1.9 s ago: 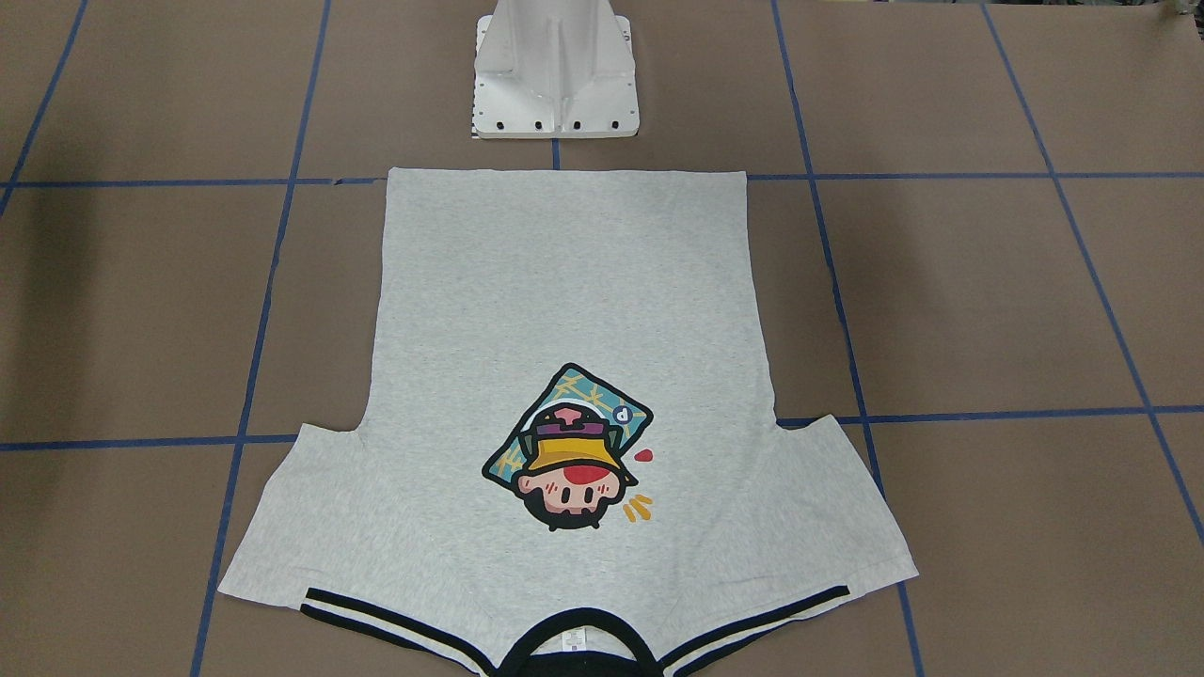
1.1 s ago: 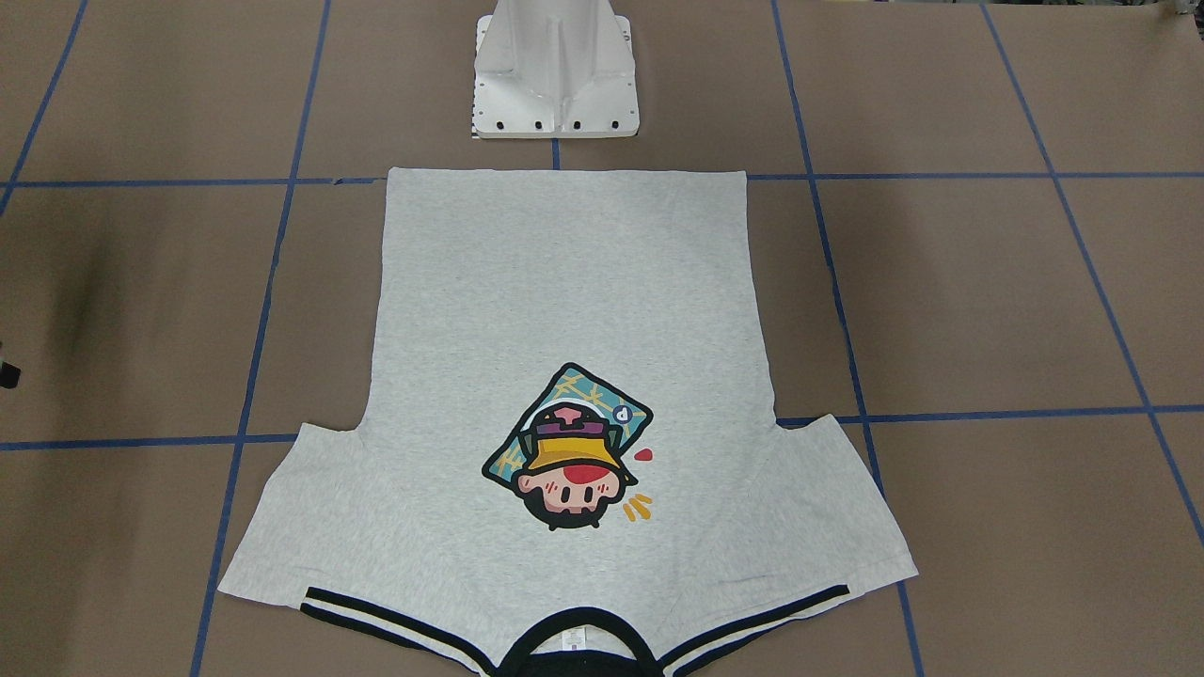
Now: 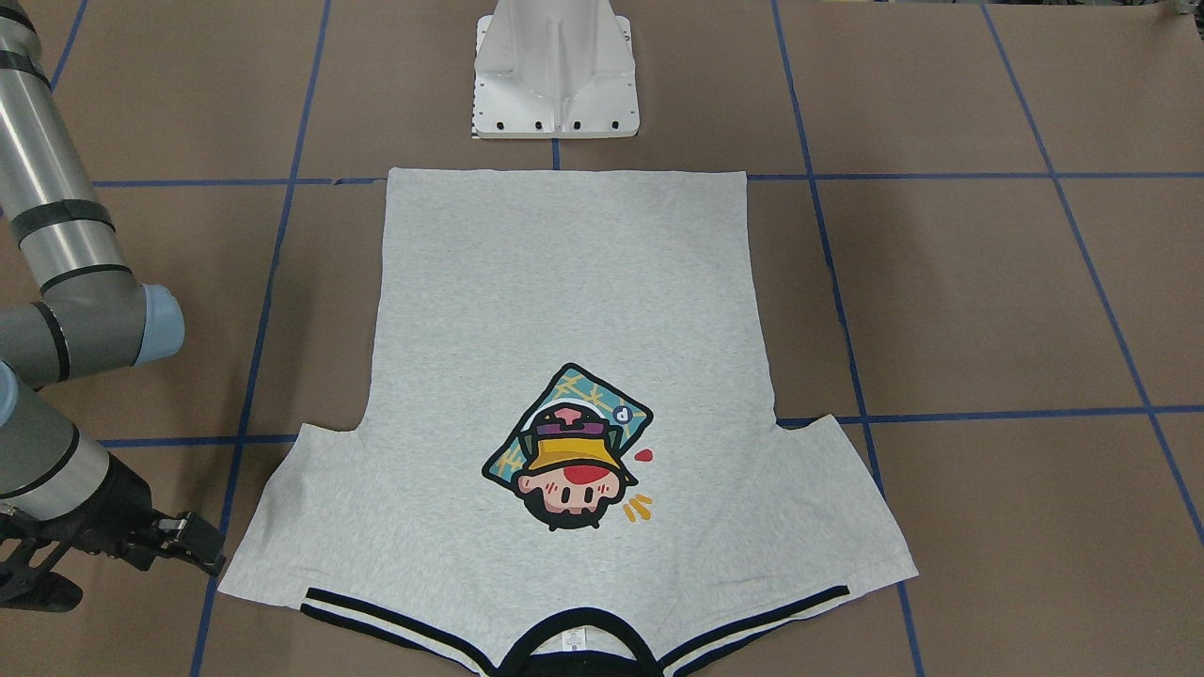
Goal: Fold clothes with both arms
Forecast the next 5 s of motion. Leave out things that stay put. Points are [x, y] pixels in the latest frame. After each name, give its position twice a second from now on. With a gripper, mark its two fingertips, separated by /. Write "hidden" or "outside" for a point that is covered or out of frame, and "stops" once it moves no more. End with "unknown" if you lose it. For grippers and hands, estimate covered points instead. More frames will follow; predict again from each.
robot's left gripper: outside outside outside outside outside outside outside outside outside [1140, 315]/[1070, 300] [1008, 405]/[950, 401]
robot's right gripper: [219, 567]/[154, 563] [253, 609]/[196, 597] [260, 605]/[210, 595] [247, 602]/[220, 596] [241, 598]/[241, 598] [308, 555]/[308, 555] [394, 581]/[394, 581] [421, 612]/[421, 612] [451, 610]/[431, 601] [484, 548]/[422, 524] [390, 442]/[326, 423]

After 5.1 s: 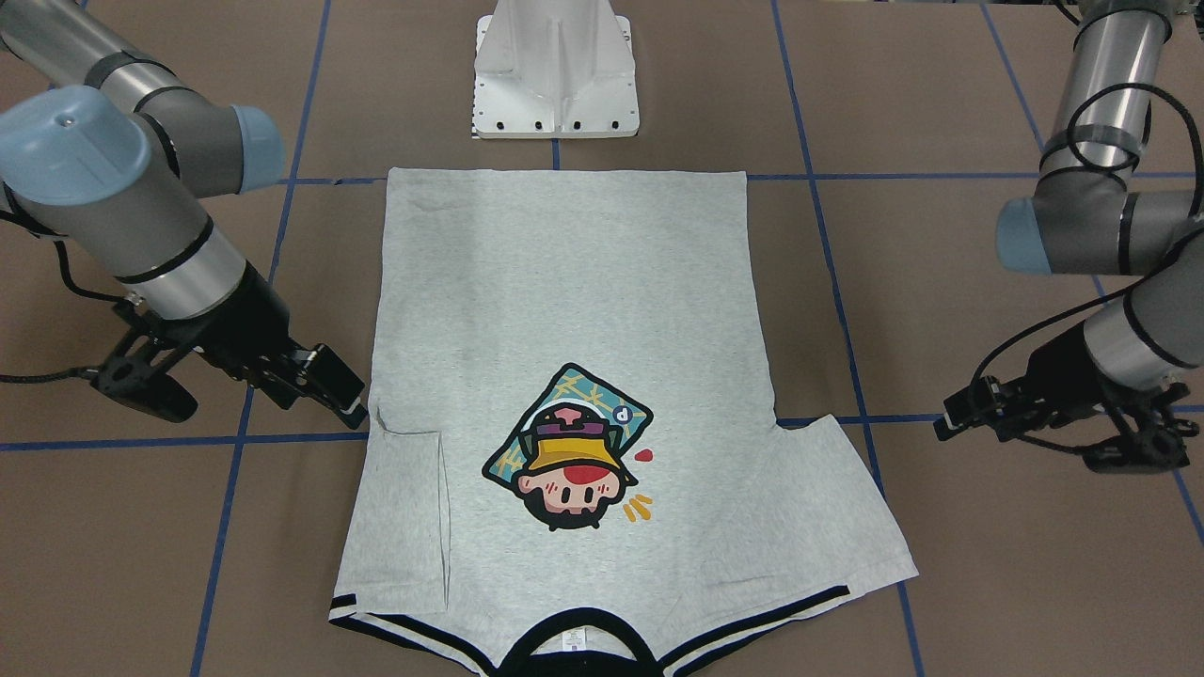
robot's left gripper: [995, 433]/[938, 431] [964, 524]/[916, 531] [922, 546]/[882, 552] [912, 550]/[877, 555] [900, 564]/[895, 565] [870, 576]/[869, 576] [781, 584]/[780, 584] [753, 580]/[743, 581] [760, 565]/[697, 571] [757, 462]/[699, 455] [789, 360]/[730, 344]
robot's right gripper: [363, 423]/[300, 406] [317, 382]/[256, 369] [309, 380]/[249, 367] [307, 380]/[247, 367] [307, 378]/[247, 365] [307, 377]/[247, 365] [305, 381]/[245, 368] [302, 384]/[242, 370] [307, 381]/[248, 367] [354, 352]/[300, 334] [421, 256]/[369, 234]

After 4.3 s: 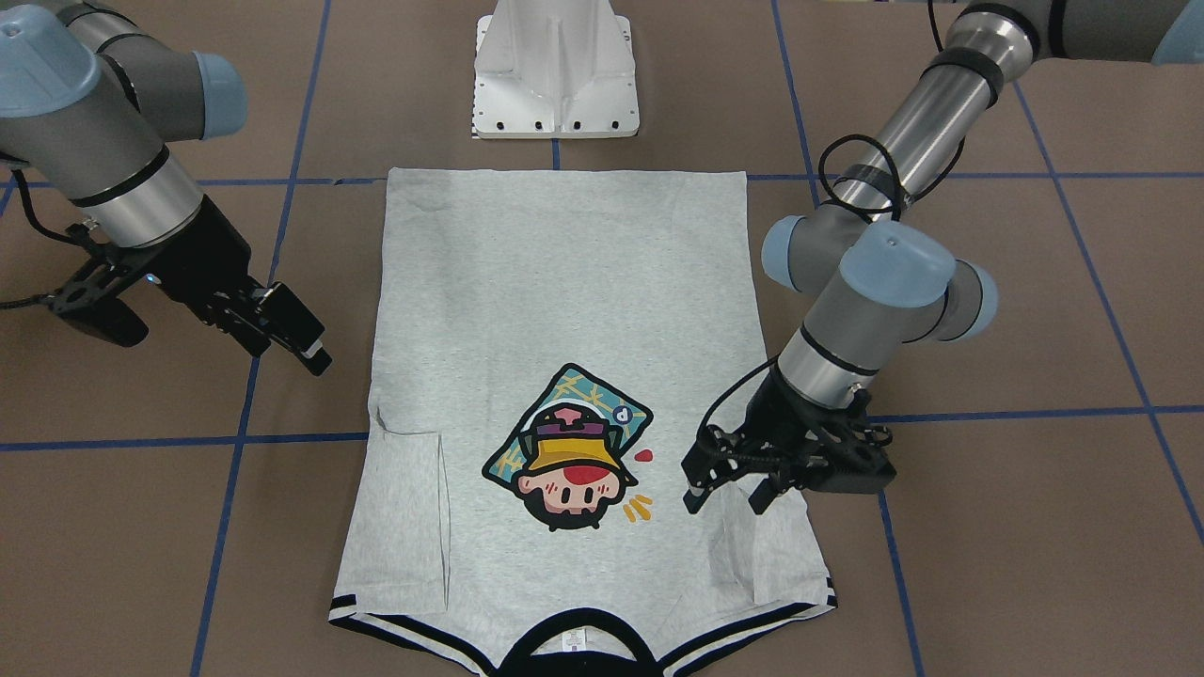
robot's left gripper: [752, 512]/[691, 511] [773, 388]/[716, 374] [798, 342]/[740, 325] [798, 324]/[740, 303] [792, 299]/[736, 275] [791, 295]/[734, 270] [790, 294]/[733, 268] [789, 292]/[733, 267] [773, 256]/[723, 242] [757, 186]/[714, 187] [744, 173]/[703, 186]
robot's right gripper: [325, 369]/[268, 353] [406, 292]/[353, 272] [410, 223]/[364, 198] [410, 205]/[371, 178] [413, 204]/[378, 176] [415, 194]/[383, 166] [411, 192]/[384, 168] [403, 180]/[399, 177] [411, 159]/[410, 158] stops

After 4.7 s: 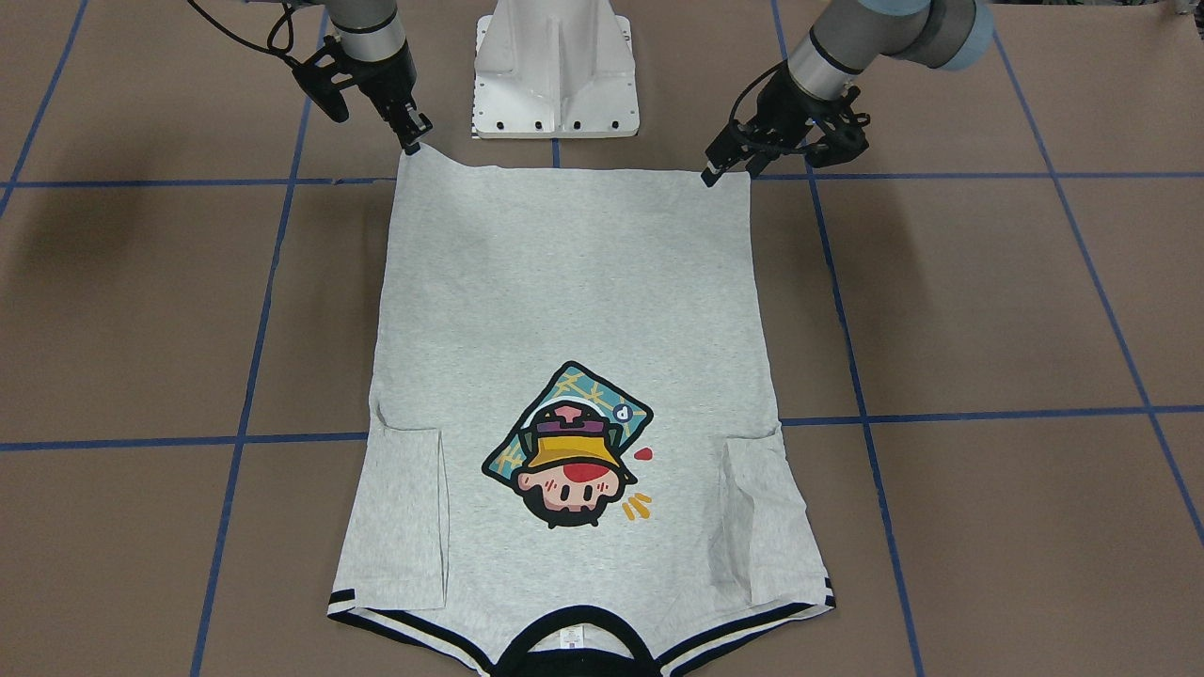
grey printed T-shirt: [574, 419] [574, 419] [574, 419] [574, 419] [574, 419] [574, 419] [571, 415] [566, 406] [561, 396] [557, 391] [554, 388]
robot's left gripper: [745, 177]/[704, 185] [744, 172]/[704, 187] [747, 176]/[711, 190] [749, 180]/[716, 194] [750, 181]/[719, 193] [751, 178]/[719, 192] [741, 180]/[724, 187] [726, 171]/[724, 172] [705, 155]/[704, 156] [686, 127]/[684, 127] [685, 140]/[683, 141]
robot's right gripper: [412, 153]/[412, 152] [412, 153]/[411, 152] [413, 153]/[411, 152] [414, 153]/[413, 152] [414, 153]/[413, 152] [414, 154]/[413, 153] [414, 155]/[413, 154] [410, 156]/[409, 155] [398, 139]/[397, 138] [387, 123]/[385, 122] [384, 153]/[383, 152]

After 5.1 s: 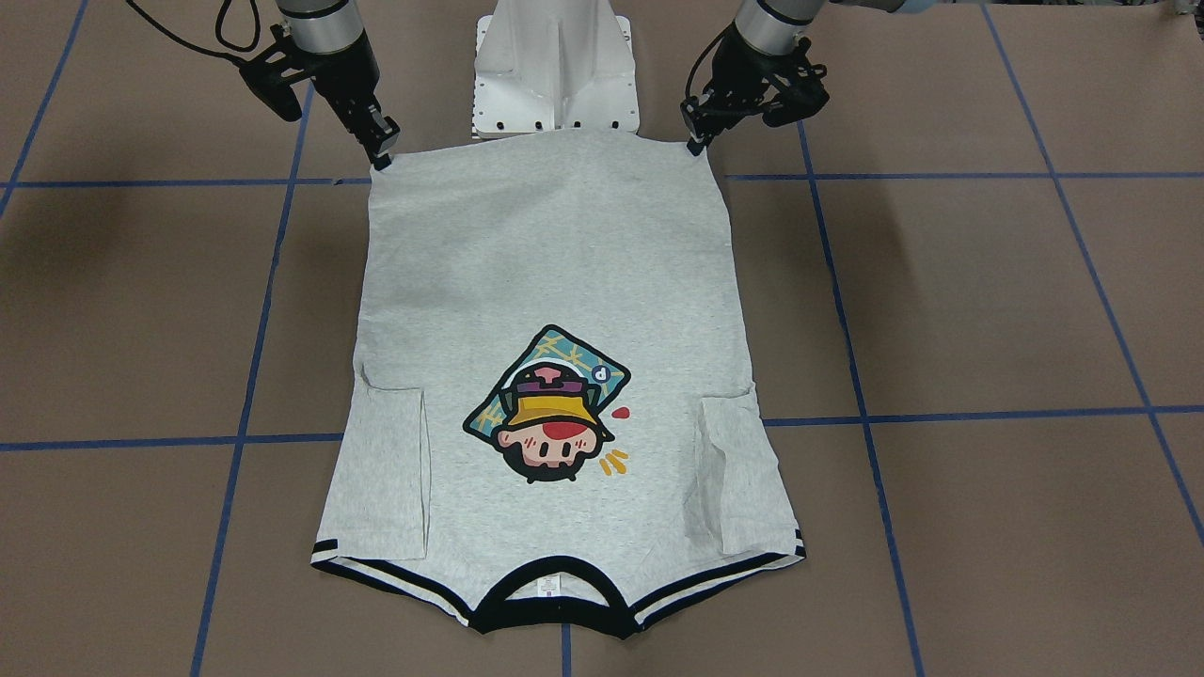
grey printed T-shirt: [553, 387] [554, 414] [556, 440] [557, 463] [559, 470] stops
robot's left gripper: [693, 156]/[692, 156] [717, 260]/[715, 260] [767, 375]/[766, 375] [789, 455]/[787, 455] [790, 513]/[789, 513] [799, 523]/[794, 525] [825, 538]/[811, 544] [823, 525]/[807, 530] [818, 516]/[802, 521] stops
robot's right gripper: [383, 171]/[382, 170] [359, 288]/[357, 287] [312, 418]/[311, 416] [322, 507]/[321, 506] [331, 543]/[329, 542] [329, 553]/[327, 551] [341, 561]/[303, 530] [363, 443]/[319, 406] [378, 389]/[341, 352] [390, 376]/[359, 345] [384, 359]/[376, 351]

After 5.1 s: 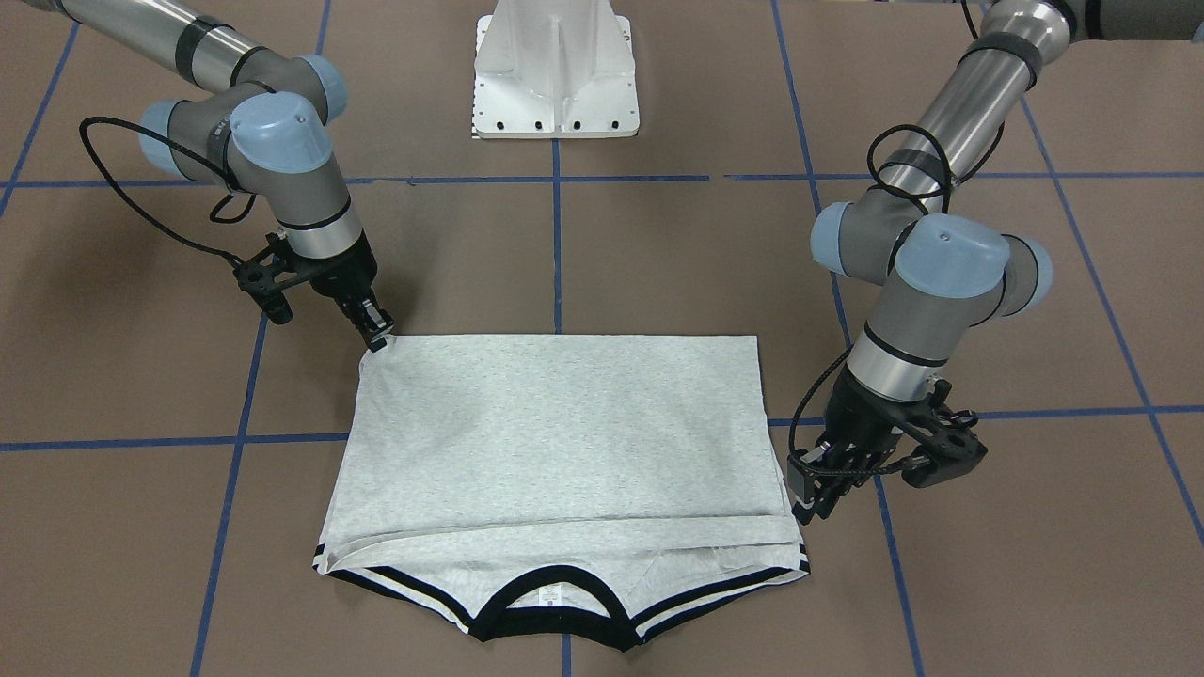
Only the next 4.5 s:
grey printed T-shirt: [561, 476] [530, 395] [500, 315] [484, 270] [480, 259] [480, 258] [480, 258] [488, 268] [514, 297] [540, 327]
robot's left gripper: [816, 515]/[799, 521] [783, 479]/[765, 483] [738, 382]/[722, 384] [711, 321]/[692, 324] [716, 280]/[690, 286] [696, 253]/[668, 260] [692, 262]/[665, 271] [686, 275]/[671, 281] [697, 296]/[696, 296] [733, 371]/[732, 371]
robot's right gripper: [379, 348]/[378, 347] [370, 271]/[369, 270] [394, 137]/[393, 137] [412, 54]/[409, 53] [413, 120]/[377, 96] [406, 209]/[368, 179] [405, 223]/[367, 193] stops

